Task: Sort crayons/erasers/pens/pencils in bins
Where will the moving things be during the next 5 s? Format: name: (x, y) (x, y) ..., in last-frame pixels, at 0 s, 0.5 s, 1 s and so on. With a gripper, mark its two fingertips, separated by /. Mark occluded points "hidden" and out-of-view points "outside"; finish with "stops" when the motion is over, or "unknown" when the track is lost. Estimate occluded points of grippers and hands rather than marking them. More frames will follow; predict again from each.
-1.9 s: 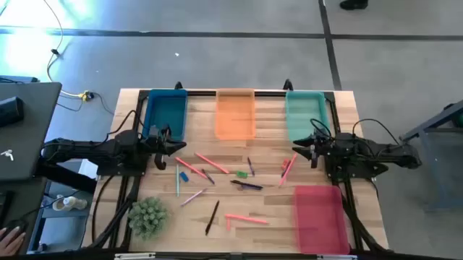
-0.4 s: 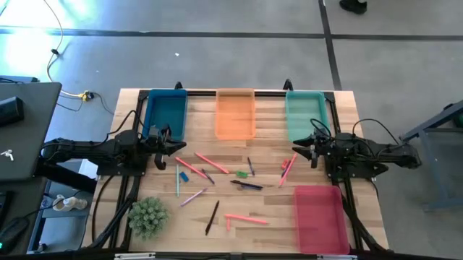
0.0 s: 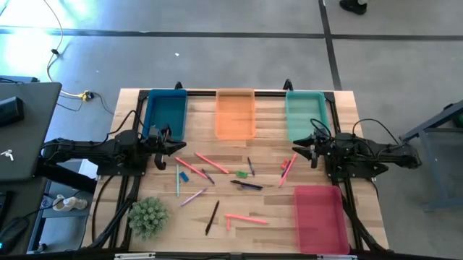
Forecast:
robot's right gripper: (291, 148)/(292, 143) (291, 148)/(292, 143) (291, 148)/(292, 143) (291, 148)/(292, 143) (291, 148)/(292, 143) (291, 148)/(292, 143) (291, 146)/(293, 141) (295, 141)/(295, 138) (296, 138)/(298, 136) (293, 144)/(299, 144) (294, 148)/(301, 149)

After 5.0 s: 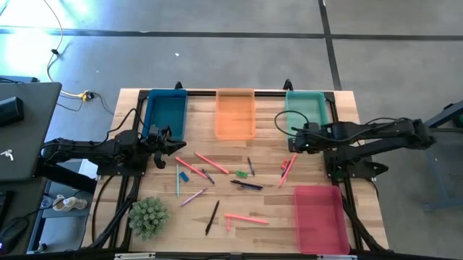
robot's right gripper: (294, 148)/(301, 149) (294, 153)/(301, 153) (294, 152)/(302, 154) (291, 154)/(299, 156) (291, 155)/(299, 157) (292, 156)/(297, 157) (294, 157)/(295, 157) (294, 157)/(295, 157) (296, 158)/(297, 158) (293, 151)/(294, 152) (281, 148)/(281, 148)

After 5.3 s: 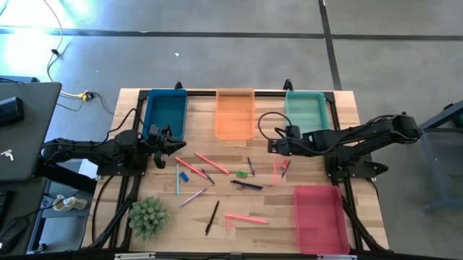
pink pen: (275, 166) (262, 158) (253, 136) (248, 118) (245, 103) (236, 107) (239, 116) (239, 119) (239, 119) (237, 121) (231, 124)
robot's right gripper: (273, 146)/(273, 146) (261, 138)/(261, 138) (252, 113)/(253, 113) (254, 94)/(254, 94) (247, 81)/(247, 81) (229, 90)/(229, 89) (231, 96)/(231, 96) (232, 102)/(232, 101) (232, 104)/(233, 104) (231, 106)/(234, 104) (237, 97)/(241, 95)

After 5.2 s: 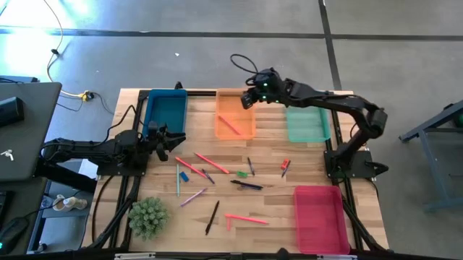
robot's left gripper: (186, 135)/(186, 138) (184, 130)/(184, 133) (188, 129)/(188, 133) (195, 143)/(196, 148) (205, 149)/(205, 155) (214, 162)/(213, 168) (216, 174)/(214, 180) (212, 176)/(210, 182) (211, 177)/(209, 183) (213, 180)/(212, 181) (215, 180)/(215, 181)
robot's right gripper: (244, 93)/(248, 90) (253, 96)/(257, 92) (264, 93)/(267, 89) (270, 99)/(274, 95) stops

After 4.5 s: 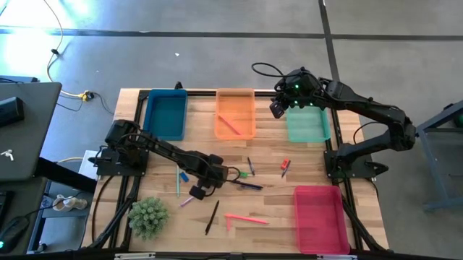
robot's left gripper: (213, 180)/(212, 181) (215, 180)/(215, 181) (216, 177)/(216, 177) (215, 155)/(215, 155) (196, 120)/(196, 120) (178, 106)/(179, 107) (175, 111)/(175, 111) (174, 109)/(175, 110) (173, 108)/(177, 110) (178, 98)/(181, 101) (182, 115)/(185, 118)
robot's right gripper: (271, 100)/(275, 96) (271, 100)/(275, 96) (271, 100)/(275, 96) (272, 98)/(276, 95) (273, 95)/(277, 92) (275, 92)/(279, 89) (275, 94)/(280, 91) (269, 110)/(273, 107) (262, 130)/(265, 126) (256, 144)/(259, 139) (254, 150)/(257, 146)

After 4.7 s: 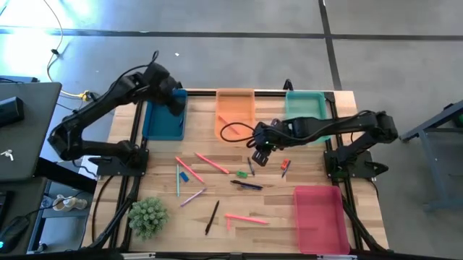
robot's left gripper: (178, 101)/(182, 104) (185, 122)/(188, 125) stops
robot's right gripper: (255, 147)/(258, 142) (252, 155)/(256, 149) (243, 171)/(246, 163) (242, 174)/(245, 167) (240, 179)/(242, 171) (242, 179)/(243, 171) (244, 176)/(244, 173) (244, 176)/(245, 174) (243, 171)/(244, 169) (242, 152)/(243, 150) (257, 120)/(259, 118)

